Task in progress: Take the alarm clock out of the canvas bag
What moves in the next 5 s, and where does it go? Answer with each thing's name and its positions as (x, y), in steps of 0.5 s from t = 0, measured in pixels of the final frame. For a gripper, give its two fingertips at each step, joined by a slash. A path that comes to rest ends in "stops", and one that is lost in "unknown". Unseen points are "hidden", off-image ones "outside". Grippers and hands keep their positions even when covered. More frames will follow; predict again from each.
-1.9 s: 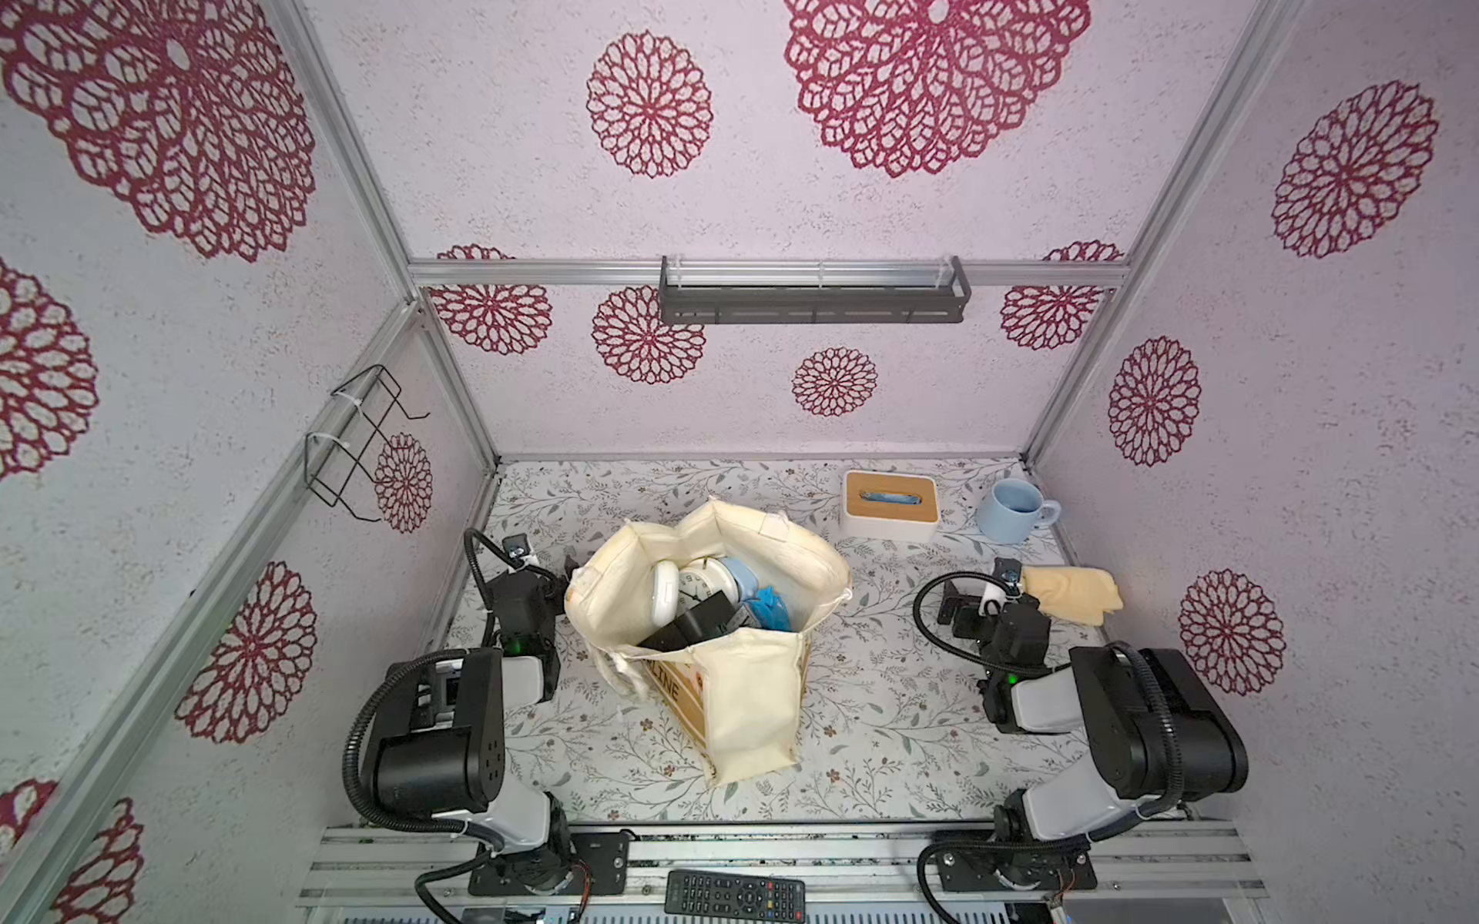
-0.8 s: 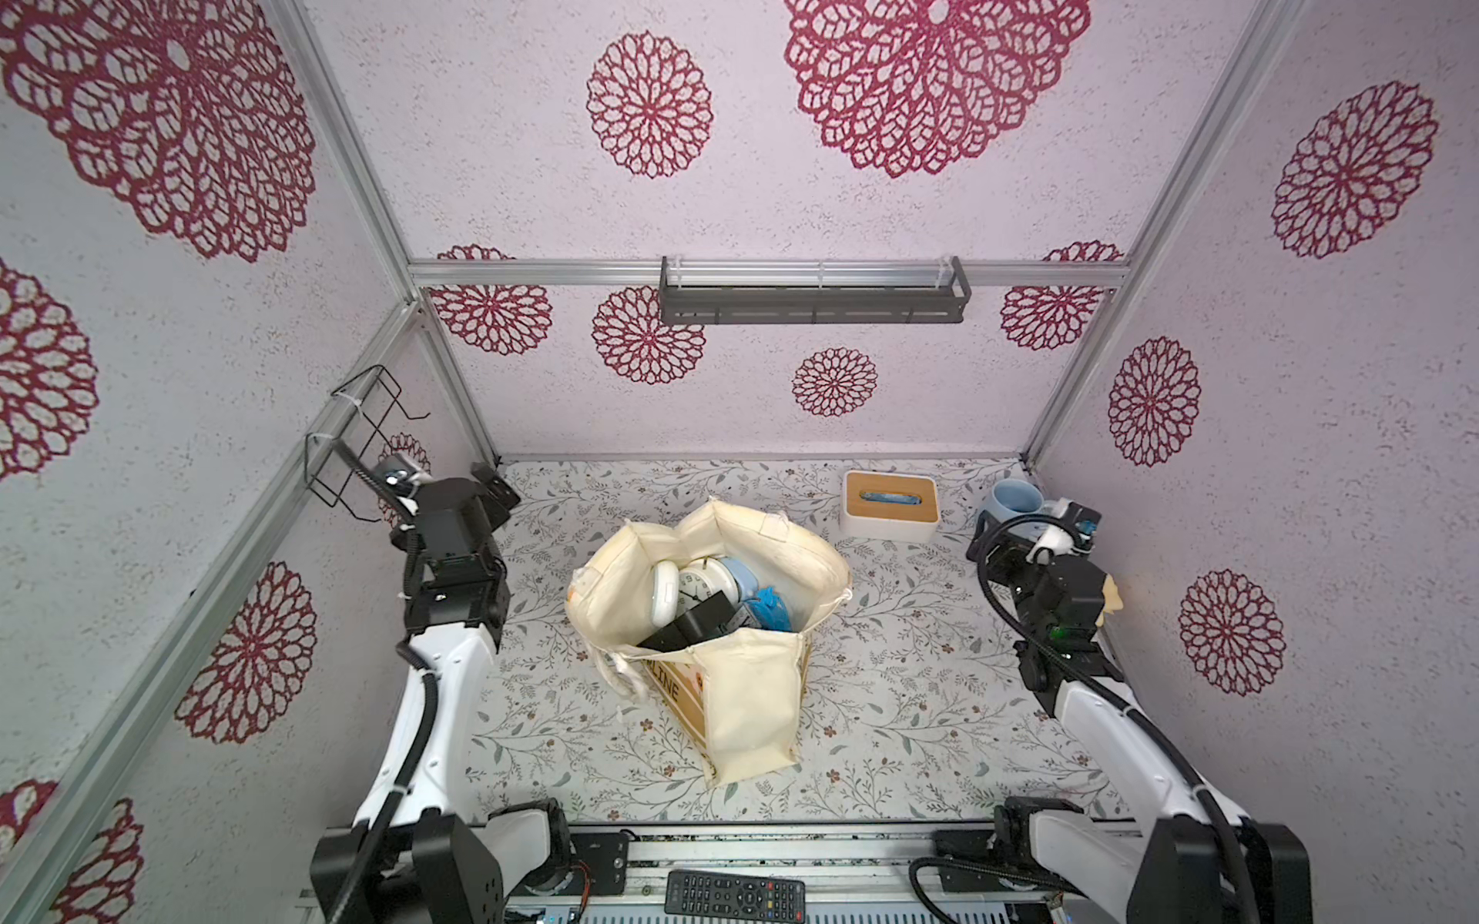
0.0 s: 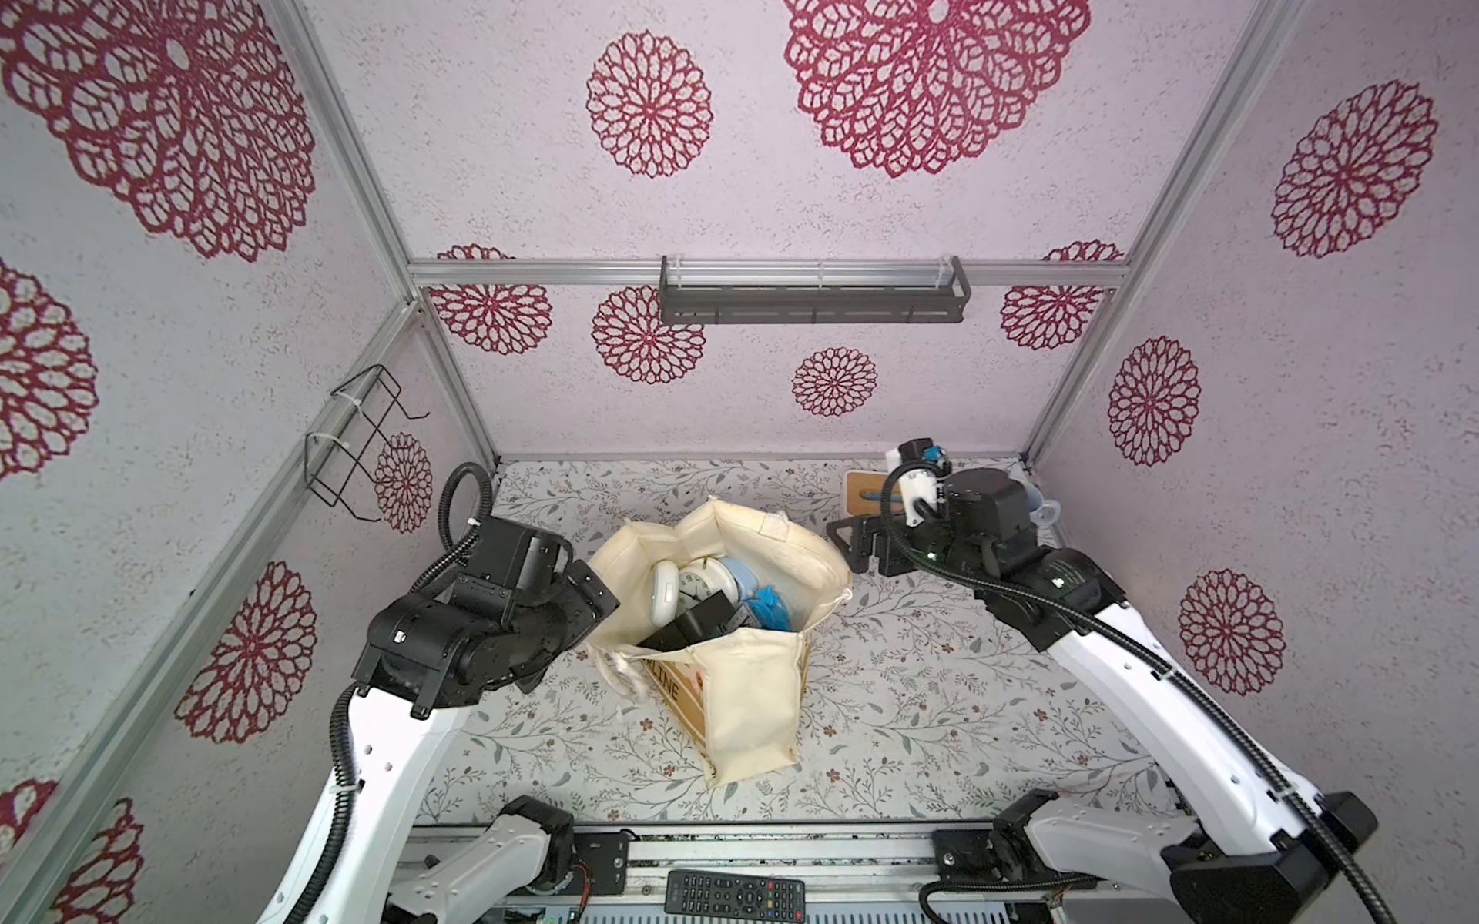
cream canvas bag: (712, 633) (716, 633) (719, 610) (728, 576) (743, 597) (739, 603) (744, 614) (746, 625) stops
black square alarm clock: (691, 628) (691, 628) (709, 610) (713, 584) (726, 601) hidden (721, 601) (722, 599) hidden hidden hidden
white round alarm clock: (666, 591) (666, 591) (682, 573) (721, 535) (728, 552) hidden (716, 557) hidden hidden hidden hidden
robot's left gripper: (554, 650)/(609, 595) (588, 654)/(626, 610) (628, 547)/(630, 545) (626, 504)/(629, 503) (653, 559)/(655, 558) (656, 571)/(659, 570) (659, 585)/(661, 584) (662, 624)/(665, 623) stops
robot's right gripper: (827, 531)/(881, 520) (794, 556)/(822, 544) (813, 546)/(815, 546) (836, 560)/(839, 560) (851, 533)/(889, 531) (716, 640)/(738, 624) (701, 695)/(728, 674) (716, 644)/(752, 625) (720, 596)/(762, 579) (698, 596)/(746, 575) (701, 591)/(732, 577)

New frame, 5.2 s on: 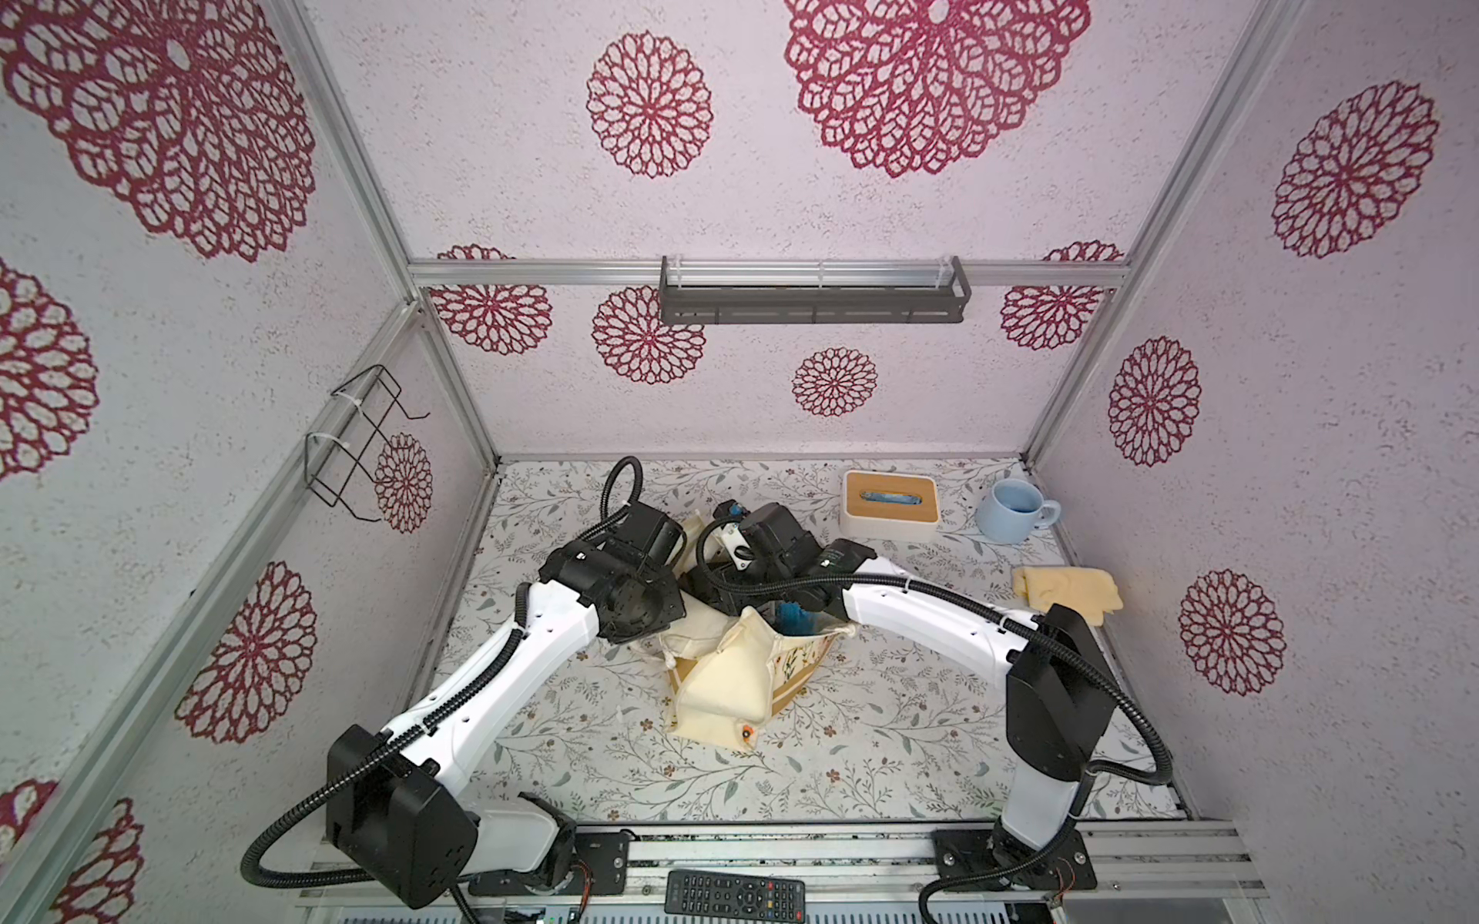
cream canvas bag: (744, 628) (744, 628) (744, 628) (748, 626) (757, 624) (767, 622) (775, 621) stops
black square alarm clock: hidden hidden (716, 591) hidden hidden (735, 601) stops
robot's left gripper: (661, 619)/(664, 618) (659, 617)/(661, 616) (658, 615)/(660, 614) (656, 628)/(658, 627) (638, 631)/(682, 613) (669, 656)/(708, 622) (686, 650)/(716, 618) (692, 649)/(724, 616) (667, 659)/(708, 623) (690, 656)/(724, 620) (707, 650)/(719, 637)
robot's right gripper: (706, 592)/(728, 582) (716, 589)/(726, 584) (701, 577)/(731, 562) (703, 663)/(725, 648) (722, 691)/(734, 685) (735, 687)/(741, 683) (738, 687)/(743, 683) (738, 677)/(742, 672) (731, 672)/(734, 666) stops

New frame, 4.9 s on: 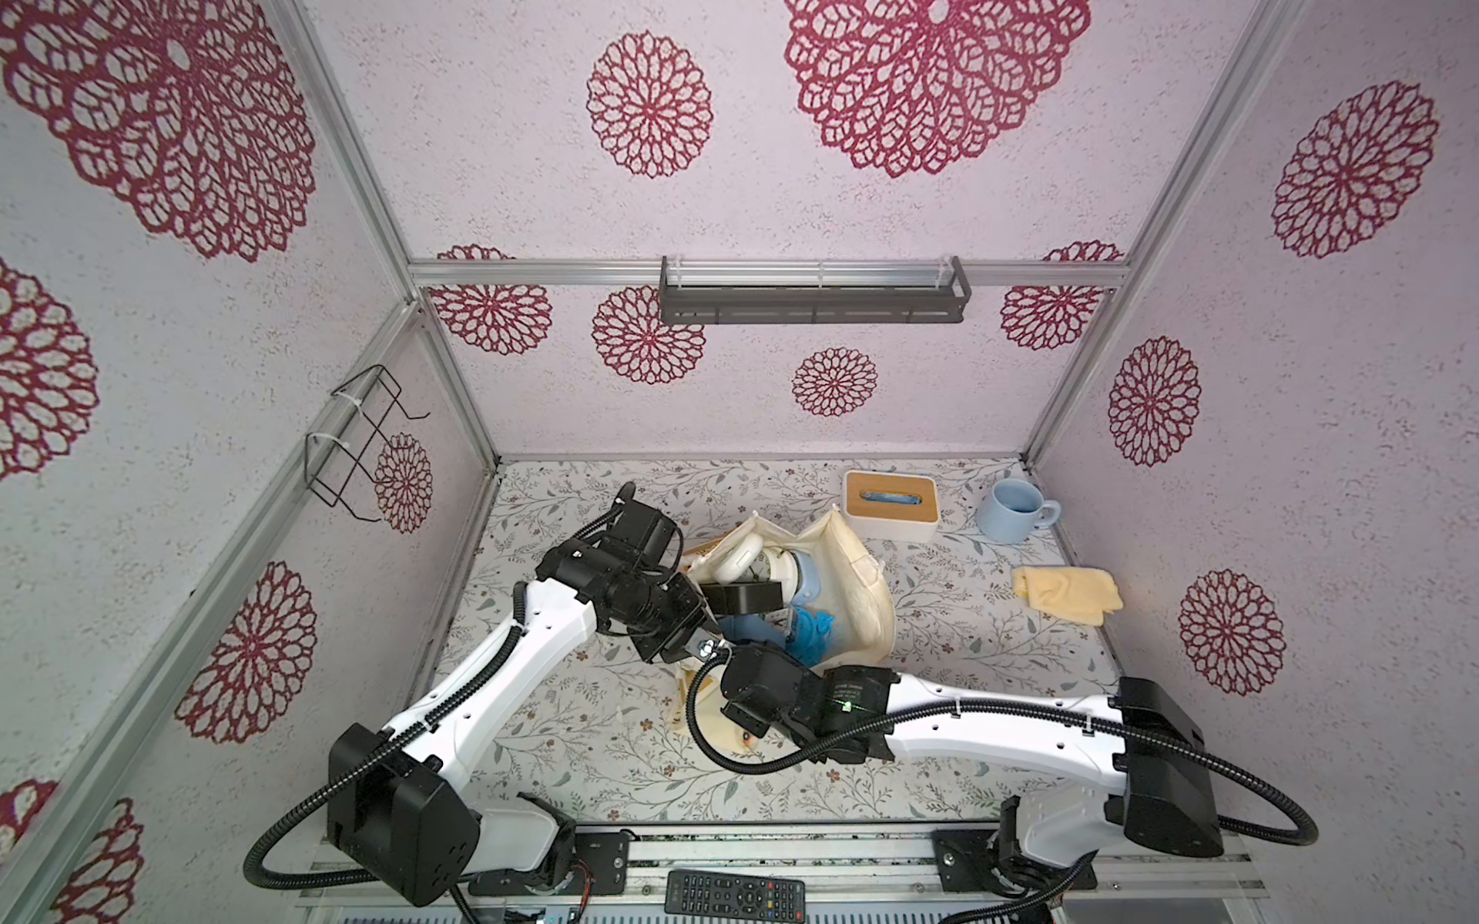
cream canvas bag: (781, 624) (781, 624) (756, 628) (755, 629) (763, 632) (772, 626) (774, 626) (772, 626) (766, 628) (753, 628) (742, 626)
black square alarm clock: (742, 598) (739, 598) (738, 598) (741, 601) (748, 600) (756, 599) (756, 600) (754, 601) (755, 604) (770, 595) (821, 550)
slate blue square alarm clock: (751, 635) (751, 635) (743, 637) (745, 640) (752, 640) (755, 642) (752, 642) (751, 646) (747, 649) (729, 641) (701, 639)
bright blue round alarm clock: (806, 635) (806, 633) (803, 635) (800, 648) (799, 652) (798, 654) (799, 654) (800, 654) (798, 652) (785, 647) (755, 652)
robot's left gripper: (704, 651)/(721, 632) (711, 646)/(713, 644) (690, 640)/(692, 639) (700, 655)/(702, 654) (709, 661)/(712, 660) (709, 663)/(711, 662) (710, 662)/(713, 661) (707, 663)/(710, 662) (694, 658)/(696, 658) (658, 637)/(661, 636) (626, 591)/(629, 591)
robot's right gripper: (727, 671)/(731, 665) (721, 664)/(734, 648) (747, 559)/(800, 535) (727, 607)/(783, 598) (732, 583)/(777, 618) (750, 583)/(780, 629) (752, 571)/(767, 612) (756, 581)/(762, 608) (763, 573)/(773, 596) (785, 562)/(804, 577) (819, 508)/(843, 509)

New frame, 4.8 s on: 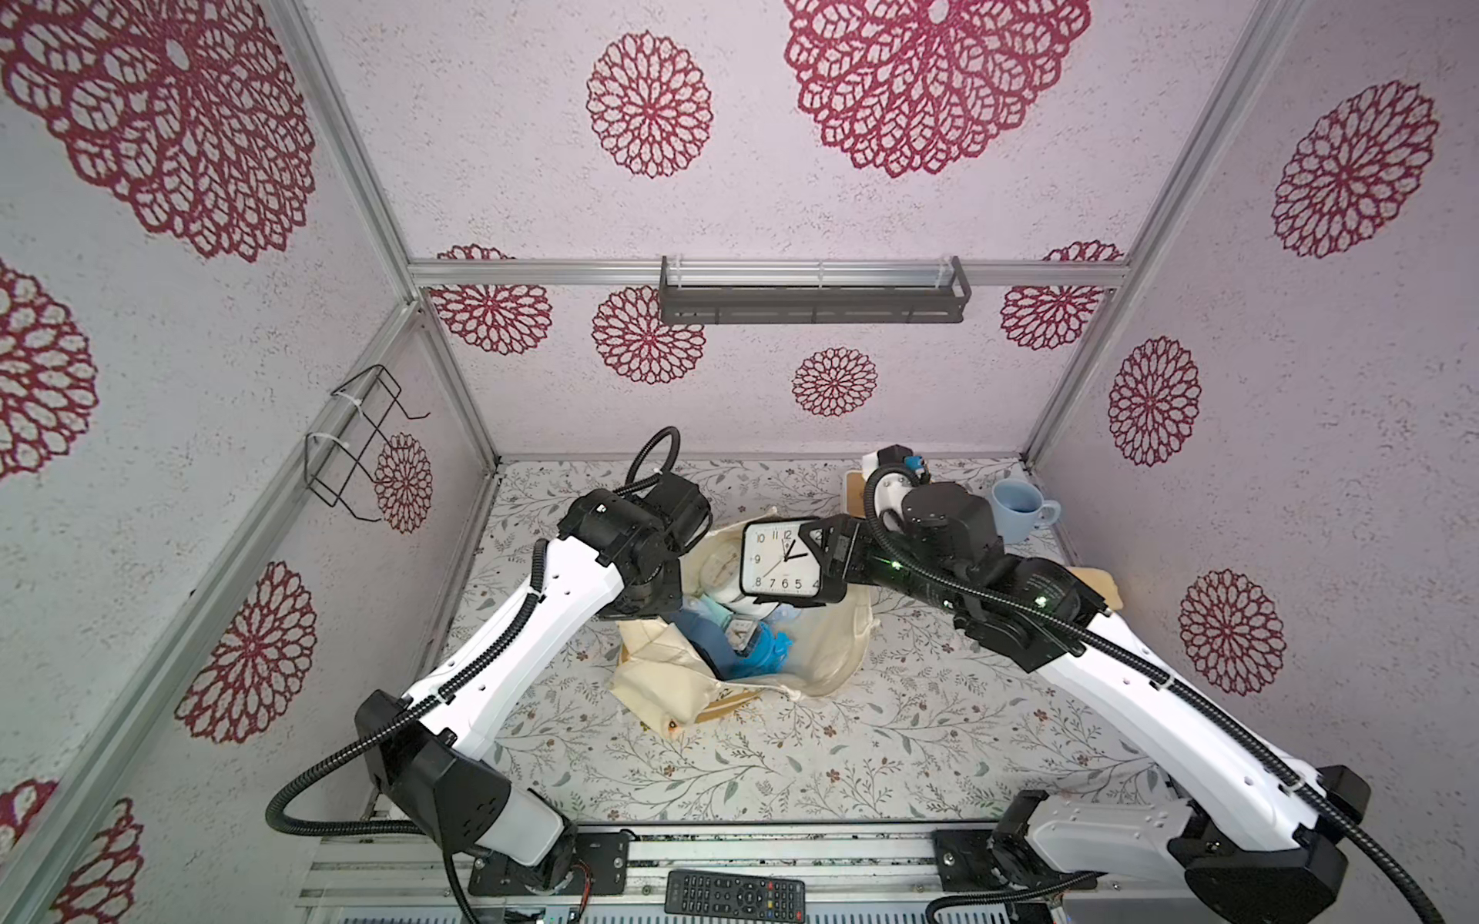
cream canvas bag: (749, 626) (732, 626) (719, 625) (719, 622) (721, 621) (723, 623) (723, 624) (725, 631) (719, 639) stops
black square alarm clock: (788, 559) (869, 536) (924, 544) (900, 573) (889, 582) (889, 590) stops
bright blue round alarm clock: (760, 651) (746, 654) (735, 656) (735, 654) (735, 658) (737, 660) (737, 661) (737, 664) (733, 668) hidden hidden
robot's left gripper: (638, 606)/(640, 606) (617, 593)/(620, 593) (620, 597)/(622, 597) (635, 597)/(637, 597) (652, 600)/(655, 600) (661, 605)/(664, 605) (663, 607)/(666, 607) (674, 614)/(677, 614) (644, 634)/(647, 634) (634, 646)/(637, 645) (632, 648)/(635, 647)
robot's right gripper: (802, 530)/(826, 534) (894, 471)/(919, 477) (942, 517)/(961, 533) (922, 546)/(935, 563) (908, 557)/(921, 574) (914, 560)/(935, 588) (909, 550)/(931, 578) (844, 490)/(877, 503) (744, 621)/(784, 623) (692, 646)/(735, 641) (697, 686)/(729, 638)

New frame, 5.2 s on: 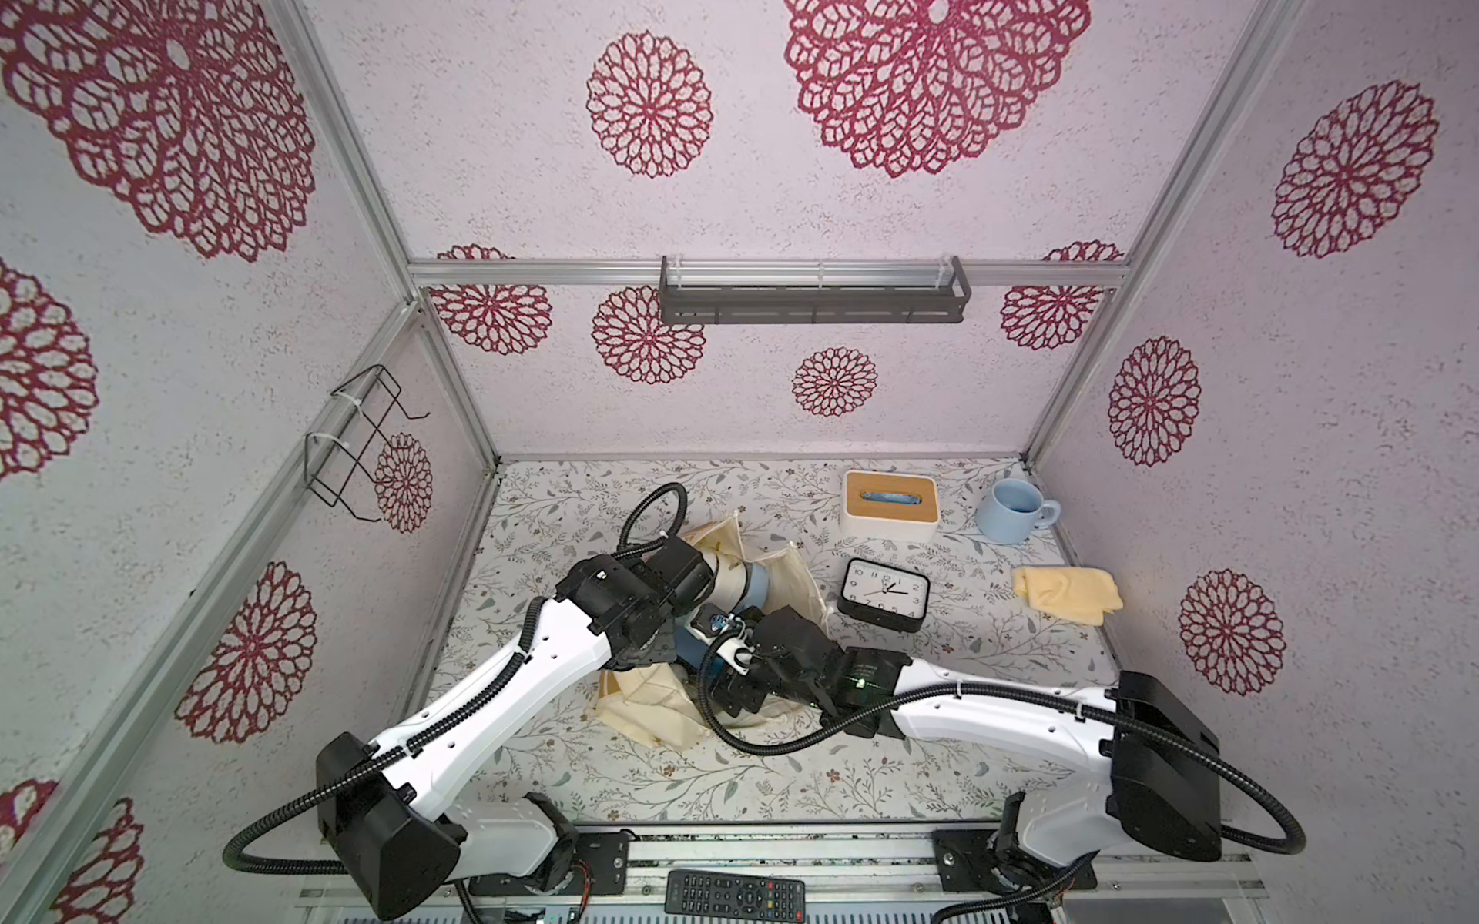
slate blue square alarm clock: (698, 649) (698, 648) (698, 647) (700, 635) (733, 605) (827, 534) (952, 513) (1019, 573) (1020, 590) (1021, 608) (1021, 623)
robot's left gripper: (631, 648)/(634, 648) (628, 648)/(631, 648) (627, 648)/(630, 648) (627, 646)/(630, 646) (637, 634)/(640, 634) (639, 618)/(642, 618) (643, 609)/(646, 609) (654, 602)/(656, 602) stops
robot's right gripper: (693, 679)/(722, 628) (676, 658)/(706, 611) (672, 652)/(686, 627) (691, 641)/(705, 617) (746, 611)/(764, 585) (847, 559)/(875, 534) (954, 530)/(986, 517) (1011, 568)/(1042, 565) (1010, 597)/(1039, 595) (1019, 606)/(1048, 605) (1002, 611)/(1038, 611)

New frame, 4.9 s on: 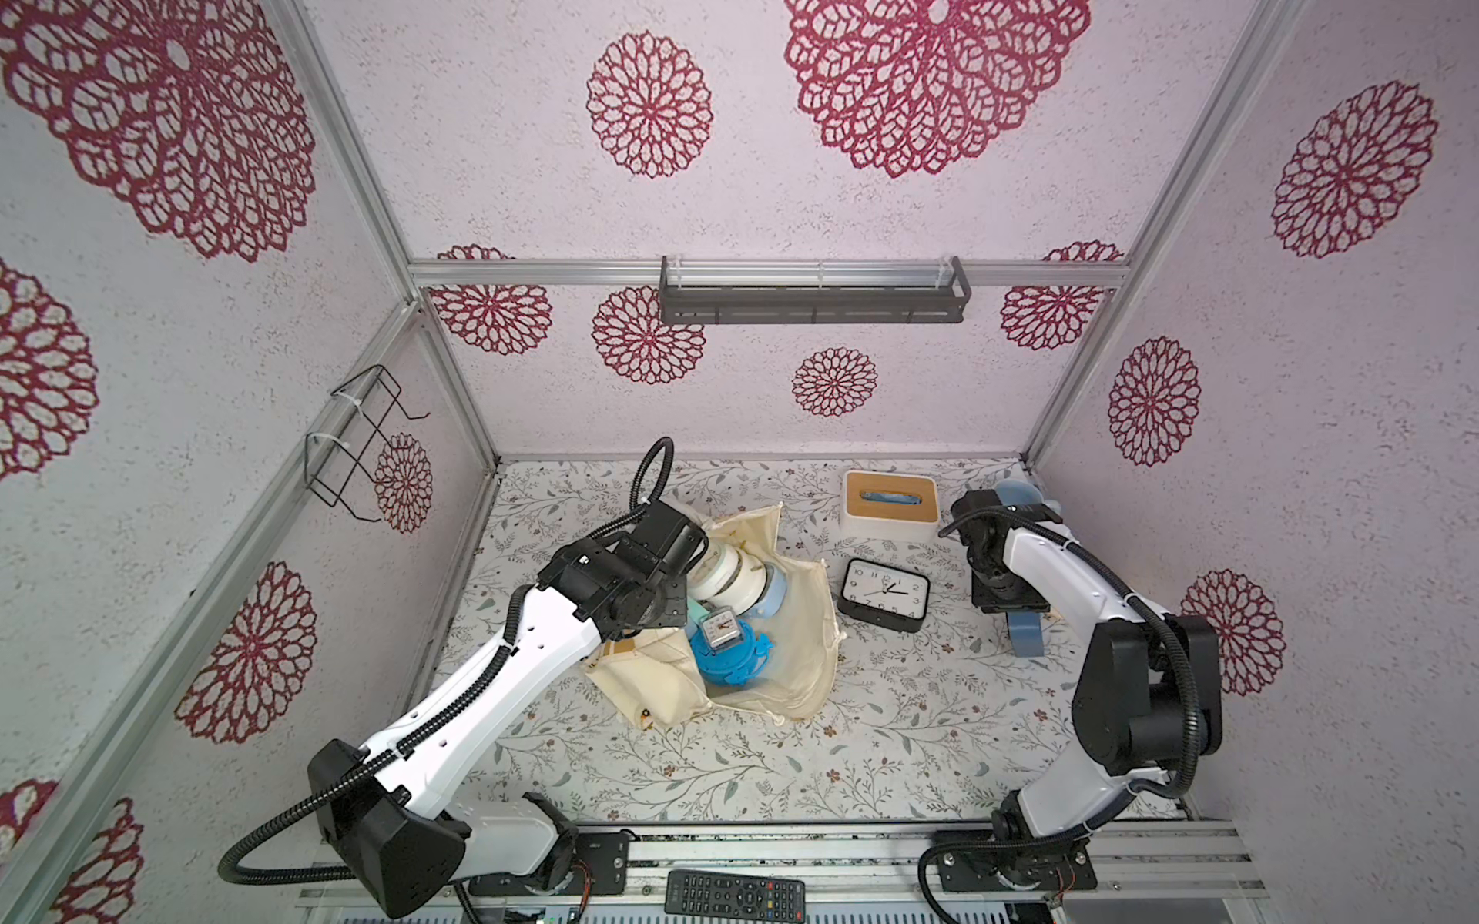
robot's left gripper: (654, 602)/(657, 602) (652, 602)/(655, 602) (650, 603)/(653, 603) (654, 621)/(657, 621) (654, 631)/(657, 630) (667, 638)/(670, 638) (666, 641)/(668, 640) (654, 642)/(657, 642) (643, 642)/(645, 642) stops
robot's right gripper: (1009, 608)/(1042, 608) (981, 614)/(1022, 616) (956, 609)/(996, 612) (842, 545)/(875, 539) (739, 637)/(775, 633) (707, 620)/(752, 625) (699, 623)/(749, 617) (713, 653)/(753, 618) (702, 656)/(738, 622) (710, 649)/(738, 625) (718, 624)/(747, 598)

